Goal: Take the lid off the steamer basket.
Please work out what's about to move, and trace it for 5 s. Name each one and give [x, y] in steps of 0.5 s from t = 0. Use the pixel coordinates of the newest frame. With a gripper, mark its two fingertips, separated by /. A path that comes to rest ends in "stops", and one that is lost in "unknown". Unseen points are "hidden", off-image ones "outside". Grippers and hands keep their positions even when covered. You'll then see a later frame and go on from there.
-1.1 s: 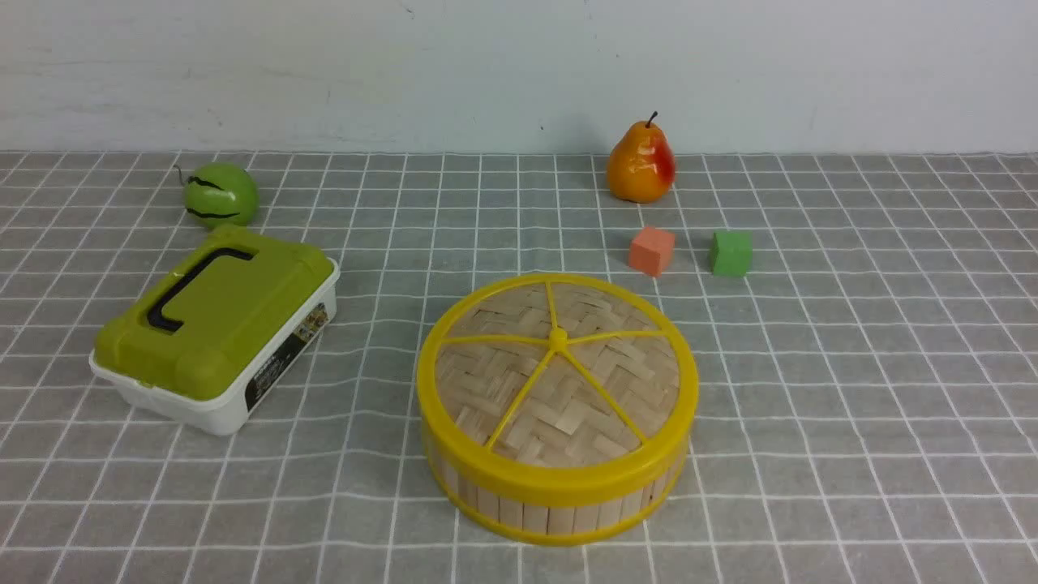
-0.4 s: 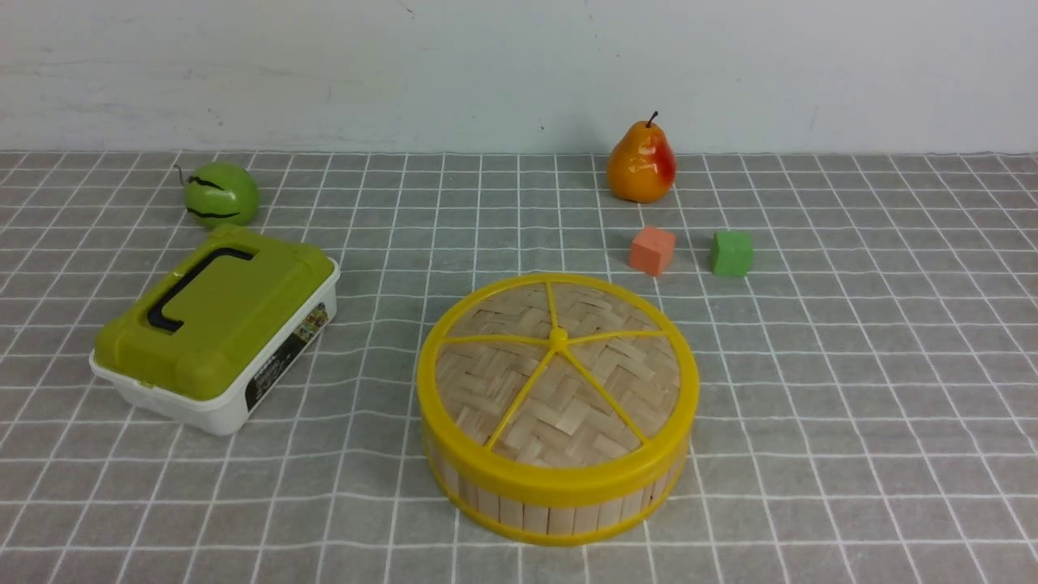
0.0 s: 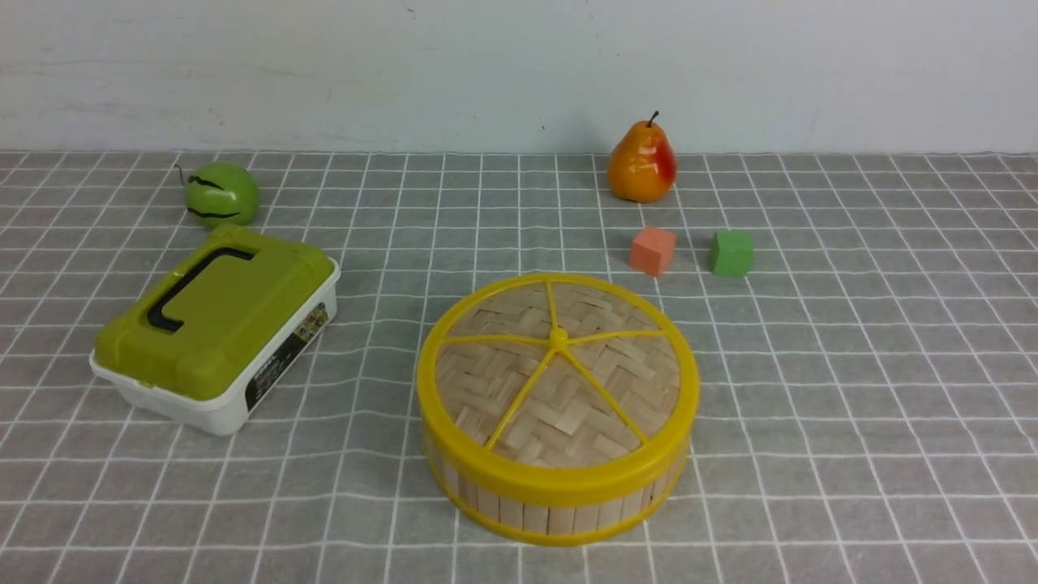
yellow-rimmed woven steamer lid: [558, 383] [558, 383] [558, 383] [558, 383] [558, 383] [558, 383] [558, 383] [558, 383] [572, 375] [676, 314] [779, 253]
robot's right gripper: outside outside outside outside outside outside [858, 241]/[861, 239] [594, 300]/[627, 276] [535, 342]/[580, 310] [545, 339]/[554, 332] [594, 167]/[605, 159]

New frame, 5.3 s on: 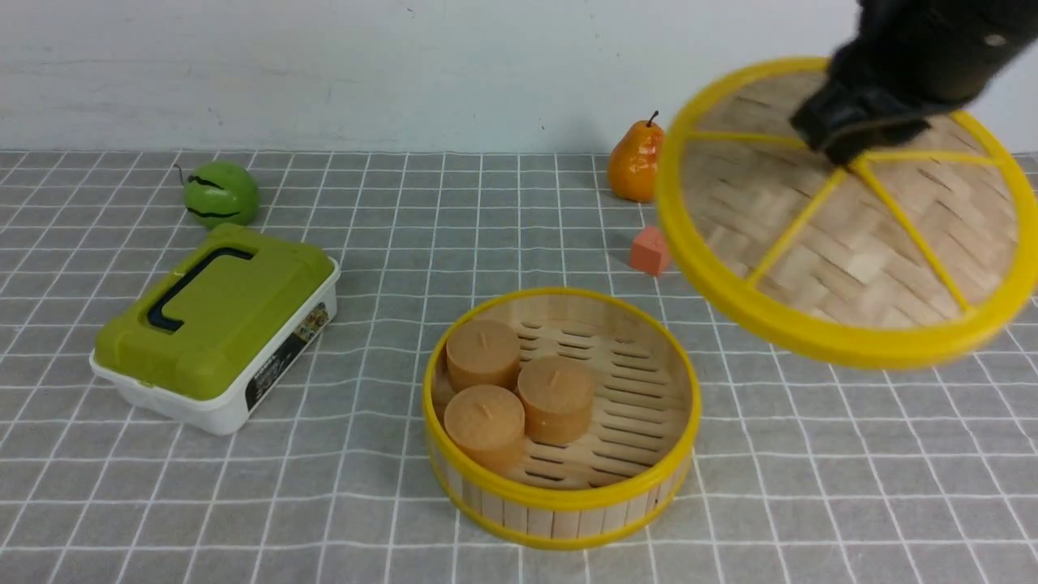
yellow-rimmed woven steamer lid: [848, 213] [868, 400] [868, 443] [861, 449] stops
robot's right gripper: [819, 140]/[833, 132] [887, 384]/[900, 381] [854, 343]/[919, 335] outside outside outside outside outside stops

